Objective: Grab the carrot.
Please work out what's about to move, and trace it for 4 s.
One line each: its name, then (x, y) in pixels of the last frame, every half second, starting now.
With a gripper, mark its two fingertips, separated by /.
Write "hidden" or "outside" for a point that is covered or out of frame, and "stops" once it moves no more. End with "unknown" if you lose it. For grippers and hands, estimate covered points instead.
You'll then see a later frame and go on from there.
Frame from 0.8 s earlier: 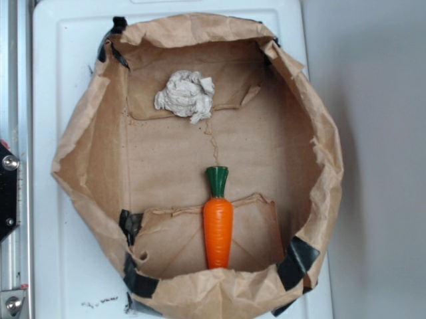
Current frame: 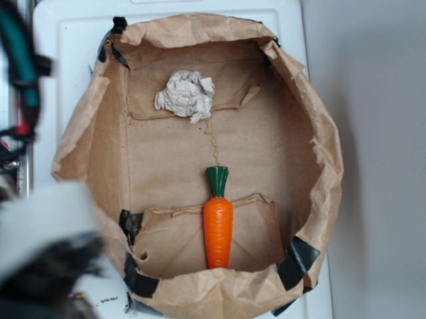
orange toy carrot: (218, 223) (218, 223) (218, 223) (218, 223) (218, 223) (217, 224) (217, 226) (208, 230) (203, 219)
black robot gripper: outside (148, 203)/(206, 263) (168, 201)/(226, 261) (169, 201)/(227, 261) (178, 202)/(233, 256) (195, 211)/(231, 245) (206, 217)/(227, 239) (198, 219)/(221, 242) (195, 203)/(222, 227)

